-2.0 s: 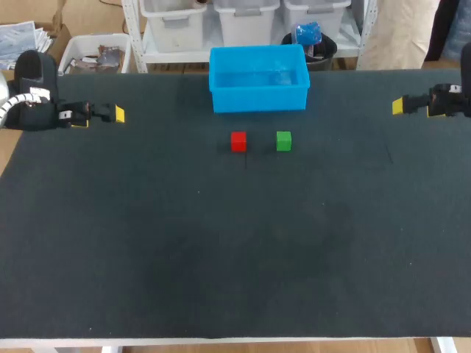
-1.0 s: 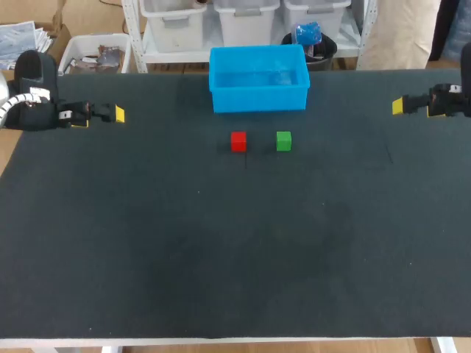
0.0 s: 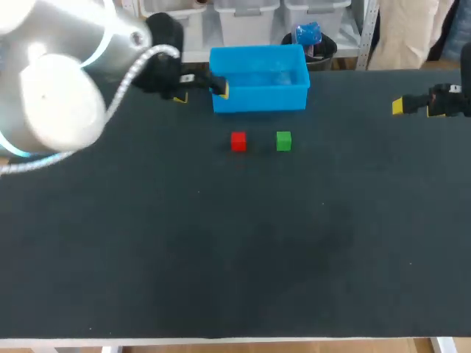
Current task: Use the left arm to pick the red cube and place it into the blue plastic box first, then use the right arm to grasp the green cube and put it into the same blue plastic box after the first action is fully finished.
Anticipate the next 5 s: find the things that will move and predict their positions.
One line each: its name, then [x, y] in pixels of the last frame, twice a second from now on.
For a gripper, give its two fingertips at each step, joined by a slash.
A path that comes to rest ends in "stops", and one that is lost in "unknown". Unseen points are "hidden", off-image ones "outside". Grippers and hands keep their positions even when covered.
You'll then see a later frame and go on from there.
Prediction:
robot's left gripper: [185, 99]/[223, 96] [197, 98]/[239, 97] [197, 94]/[240, 97] [199, 94]/[242, 97] [205, 108]/[247, 107] [213, 127]/[253, 126] [216, 140]/[255, 140] [214, 144]/[253, 142] [217, 147]/[249, 146] [227, 147]/[240, 147] [229, 144]/[242, 144]

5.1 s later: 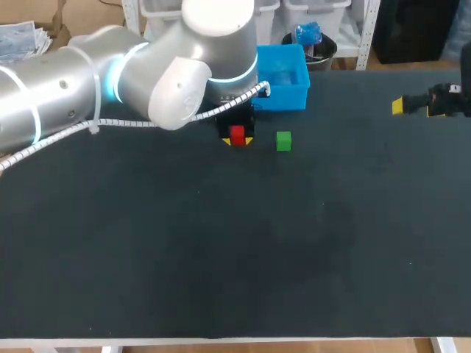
red cube: [238, 135] [234, 114] [229, 91] [225, 78] [221, 66] hidden hidden [234, 61] [236, 68] hidden hidden
robot's left gripper: [230, 141]/[243, 141] [226, 120]/[239, 119] [221, 98]/[235, 98] [218, 82]/[231, 82] [212, 71]/[226, 73] [217, 62]/[230, 63] [226, 59]/[238, 61] [228, 65]/[240, 67] [232, 73]/[243, 74] [225, 71]/[251, 75] [224, 54]/[259, 59]

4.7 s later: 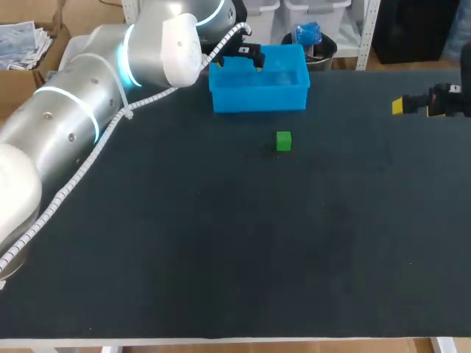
robot's left gripper: [223, 65]/[257, 69] [223, 46]/[258, 52] [208, 50]/[244, 55] [191, 71]/[228, 81] [164, 108]/[201, 124] [143, 145]/[176, 163] [134, 143]/[164, 162] stops
robot's right gripper: [397, 110]/[430, 112] [397, 110]/[430, 112] [397, 110]/[430, 112] [397, 110]/[430, 112] [397, 110]/[430, 112] [397, 110]/[430, 112] [397, 110]/[430, 112] [371, 98]/[408, 95] [324, 106]/[367, 103] [319, 105]/[364, 99] [319, 105]/[364, 99]

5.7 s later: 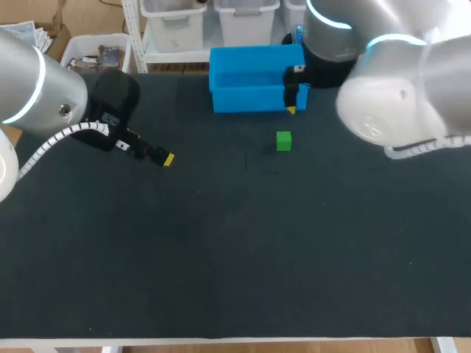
green cube: [283, 141] [283, 141] [283, 141] [283, 141] [283, 141] [284, 141] [288, 134] [292, 106] [294, 80] [295, 78] [295, 69]
robot's right gripper: [298, 111]/[344, 106] [276, 118]/[319, 115] [270, 130]/[312, 127] [268, 137]/[307, 135] [268, 140]/[306, 139] [275, 143]/[301, 142] [282, 140]/[295, 140] [286, 106]/[301, 106] [287, 82]/[302, 81] [288, 78]/[303, 78] [290, 68]/[305, 68]

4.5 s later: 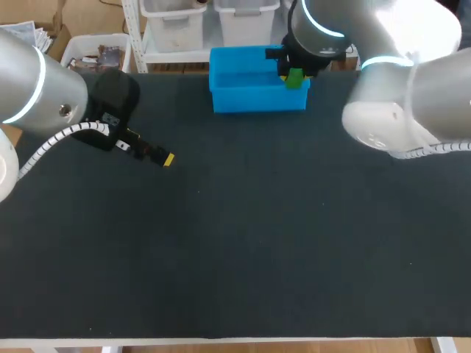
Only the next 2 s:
green cube: [295, 78] [295, 69] [293, 60] [285, 57] [283, 61]
robot's right gripper: [288, 78]/[303, 78] [290, 68]/[305, 68] [285, 57]/[299, 57] [274, 55]/[287, 55] [275, 60]/[287, 60]

